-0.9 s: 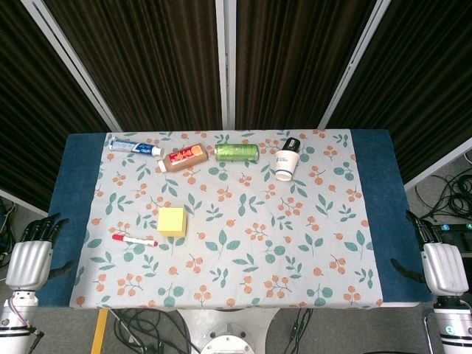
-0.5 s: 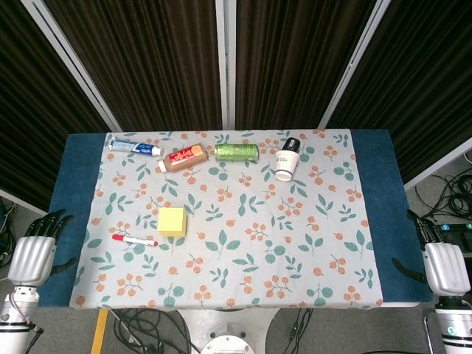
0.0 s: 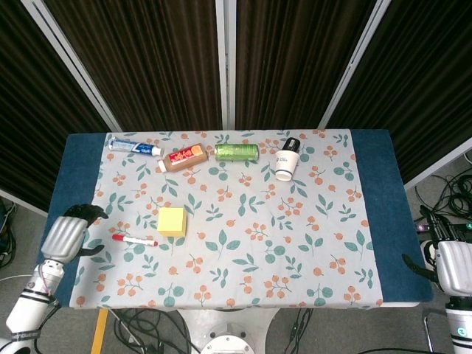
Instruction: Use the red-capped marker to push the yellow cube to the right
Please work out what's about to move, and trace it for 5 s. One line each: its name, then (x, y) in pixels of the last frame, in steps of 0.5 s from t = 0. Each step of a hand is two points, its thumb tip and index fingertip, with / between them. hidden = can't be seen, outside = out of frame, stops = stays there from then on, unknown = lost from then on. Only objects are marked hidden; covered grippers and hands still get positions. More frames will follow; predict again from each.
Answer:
red-capped white marker: (135, 240) (135, 240) (135, 240) (135, 240) (135, 240) (135, 240) (135, 240) (130, 236) (126, 226) (136, 221) (154, 219)
yellow cube: (172, 222) (172, 222) (172, 222) (172, 222) (172, 222) (172, 222) (172, 222) (172, 222) (172, 222) (174, 222) (188, 222)
left robot hand: (103, 246)/(108, 217) (124, 248)/(129, 224) (130, 248)/(133, 230) (131, 245)/(133, 233) (133, 244)/(135, 234) (135, 244)/(138, 235) (135, 244)/(138, 236) (131, 241)/(133, 232) (128, 230)/(129, 222) (138, 224)/(140, 217) (155, 223)/(157, 215)
right robot hand: (403, 254)/(421, 206) (401, 255)/(420, 206) (401, 255)/(420, 206) (401, 256)/(420, 208) (401, 256)/(420, 208) (402, 257)/(421, 210) (402, 257)/(421, 210) (405, 257)/(426, 208) (407, 256)/(429, 207) (408, 256)/(430, 208) (409, 257)/(433, 209)

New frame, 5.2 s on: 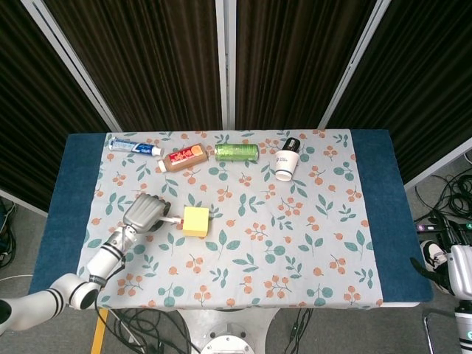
red-capped white marker: (162, 218) (183, 217) (193, 217) (193, 221) (213, 220) (228, 215) (226, 209) (197, 211) (177, 216) stops
yellow cube: (195, 221) (217, 222) (227, 222) (229, 223) (247, 221) (261, 216) (267, 213) stops
left robot hand: (162, 222)/(164, 215) (184, 221)/(186, 214) (193, 221)/(196, 214) (193, 224)/(196, 217) (213, 223)/(217, 216) (228, 219)/(232, 211) (225, 213)/(229, 206) (198, 215)/(201, 208) (167, 218)/(171, 206) (128, 225)/(130, 200) (92, 244)/(88, 209)

